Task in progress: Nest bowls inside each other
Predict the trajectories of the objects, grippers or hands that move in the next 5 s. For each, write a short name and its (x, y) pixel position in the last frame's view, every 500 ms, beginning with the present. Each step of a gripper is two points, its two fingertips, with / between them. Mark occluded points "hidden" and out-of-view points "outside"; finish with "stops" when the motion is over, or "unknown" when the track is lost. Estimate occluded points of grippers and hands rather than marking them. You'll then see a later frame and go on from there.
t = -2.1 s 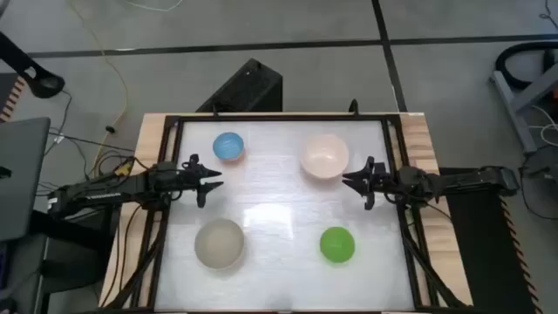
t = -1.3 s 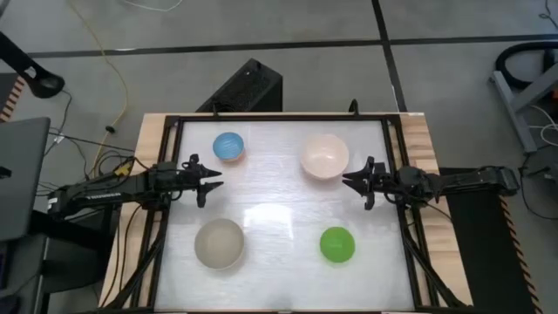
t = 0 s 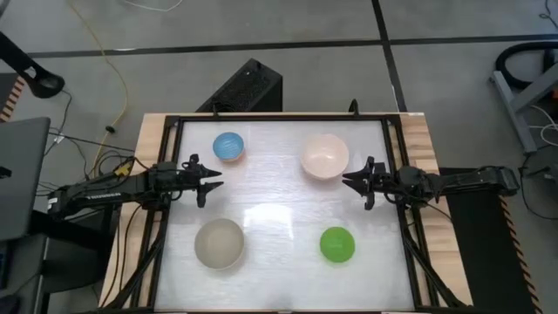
beige bowl: (219, 243) (219, 243) (219, 243) (219, 243) (219, 243) (219, 242) (225, 235) (243, 213) (282, 172) (314, 148) (322, 150)
left gripper: (221, 174)/(223, 182) (221, 171)/(223, 180) (221, 171)/(223, 180) (220, 166)/(222, 174) (218, 162)/(221, 170) stops
right gripper: (343, 175)/(342, 181) (343, 173)/(342, 179) (341, 159)/(340, 166) (291, 206)/(295, 215) (249, 246)/(257, 256) (236, 254)/(244, 259) (239, 240)/(243, 244) (248, 225)/(251, 230) (285, 191)/(286, 196) (311, 168)/(310, 173) (314, 168)/(313, 172)

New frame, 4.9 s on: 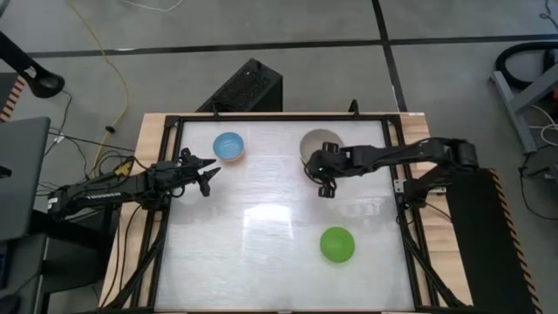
small blue bowl: (228, 147) (228, 147) (228, 147) (228, 147) (228, 147) (228, 147) (228, 147) (229, 146) (234, 145) (263, 138) (295, 138)
right gripper: (314, 167)/(313, 172) (316, 168)/(315, 173) (316, 169)/(316, 175) (306, 166)/(304, 175) (295, 162)/(293, 174) (256, 162)/(256, 176) (235, 157)/(234, 168) (229, 156)/(228, 163) (233, 156)/(232, 160) (263, 149)/(262, 153) (294, 150)/(293, 154)

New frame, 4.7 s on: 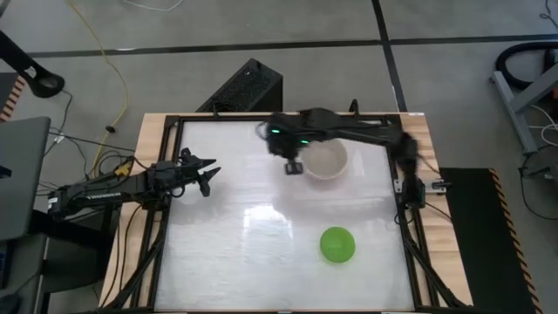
small blue bowl: (282, 133) (304, 141) (322, 147) (323, 151) stops
right gripper: (282, 146)/(281, 149) (302, 153)/(301, 156) (318, 159)/(318, 163) (319, 162)/(318, 166) (320, 162)/(318, 168) (323, 160)/(319, 168) (325, 177)/(322, 187) (325, 223)/(326, 233) (332, 250)/(337, 259) (334, 253)/(338, 261) (333, 247)/(335, 252)

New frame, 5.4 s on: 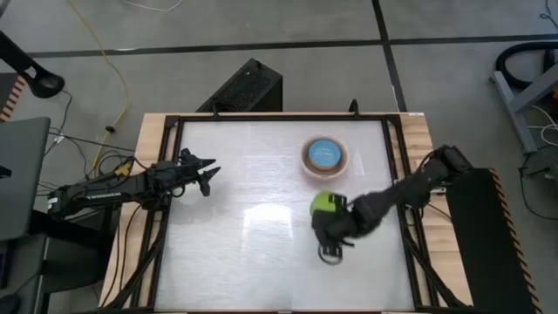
green bowl: (327, 208) (323, 153) (326, 147) (327, 149) (327, 152) (328, 155) stops
right gripper: (324, 221)/(326, 225) (323, 165)/(323, 169) (325, 159)/(324, 163) (326, 161)/(325, 165) (327, 160)/(325, 167) (327, 159)/(325, 168) (325, 165)/(323, 174) (319, 179)/(319, 188) (318, 191)/(318, 196) (327, 191)/(328, 194) (339, 187)/(339, 189)

